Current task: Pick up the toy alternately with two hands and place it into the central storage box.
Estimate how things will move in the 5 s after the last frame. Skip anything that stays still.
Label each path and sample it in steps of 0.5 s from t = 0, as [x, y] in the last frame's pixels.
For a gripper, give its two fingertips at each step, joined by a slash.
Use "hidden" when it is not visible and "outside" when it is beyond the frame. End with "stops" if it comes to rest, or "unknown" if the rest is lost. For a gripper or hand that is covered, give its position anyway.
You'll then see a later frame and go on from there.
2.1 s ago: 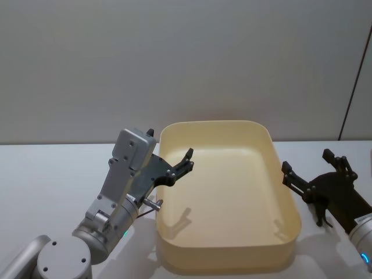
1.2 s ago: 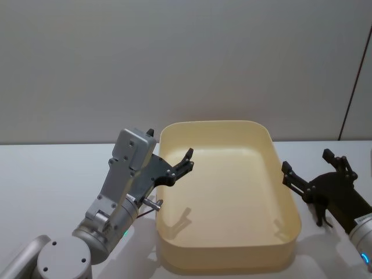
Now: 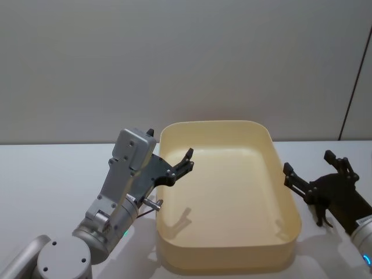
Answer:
yellow toy cow: hidden [355, 212] [355, 212] [355, 212] [355, 212] [356, 210] [357, 203] [365, 175] [356, 155] [314, 151] [246, 194]
robot's right gripper: [286, 167]/[325, 154] [315, 188]/[356, 176] [347, 218]/outside [344, 229]/outside [339, 224]/outside [345, 220]/[362, 215] [350, 216]/[363, 212] [365, 187]/outside [351, 163]/[365, 159] [303, 161]/[315, 156] [245, 171]/[262, 162]

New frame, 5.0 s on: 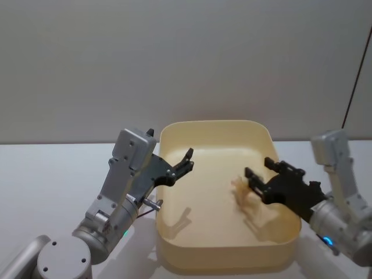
yellow toy cow: [246, 194] [236, 198] [233, 202] stops
black toy panther: [318, 202] [318, 202] [318, 202] [318, 202] [318, 202] [318, 202] [318, 202] [318, 201] [317, 181] [312, 151] [274, 134]
robot's right gripper: [245, 171]/[262, 162] [233, 174]/[263, 157] [283, 172]/[317, 156] [313, 196]/[348, 180] [327, 211]/[363, 198] [311, 212]/[345, 198] [304, 207]/[334, 196] [308, 203]/[324, 197] [313, 189]/[324, 185] [305, 151]/[317, 146] [269, 135]/[279, 129]

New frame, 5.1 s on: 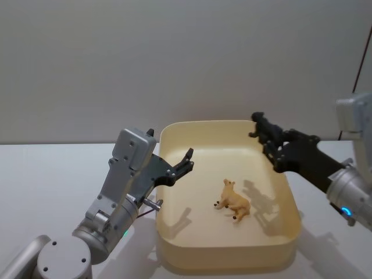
yellow toy cow: [233, 202] [222, 205] [215, 208] stops
black toy panther: [267, 130] [264, 166] [262, 188] stops
orange toy tiger: hidden hidden hidden hidden [128, 192] [128, 192] [128, 192] [128, 192] [130, 191] [131, 178] [131, 162]
robot's left gripper: [150, 138]/[186, 156] [150, 138]/[186, 156] [150, 138]/[186, 156] [139, 141]/[177, 157] [103, 160]/[143, 171] [101, 177]/[138, 189] [92, 188]/[128, 199] [94, 189]/[128, 199] [105, 188]/[136, 198] [115, 190]/[133, 196] [117, 183]/[127, 187]
robot's right gripper: [260, 136]/[271, 130] [231, 144]/[254, 131] [249, 145]/[280, 127] [266, 145]/[298, 127] [271, 145]/[303, 127] stops

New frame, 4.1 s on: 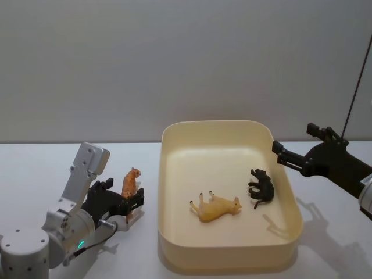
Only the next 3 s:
orange toy tiger: [130, 191] [131, 175] [131, 159] [137, 138] [166, 128] [190, 136] [194, 198]
robot's left gripper: [107, 188]/[136, 198] [117, 190]/[131, 195] [117, 177]/[127, 181] [127, 140]/[136, 146] [155, 116]/[163, 123] [184, 126]/[191, 135] [191, 128]/[205, 150]

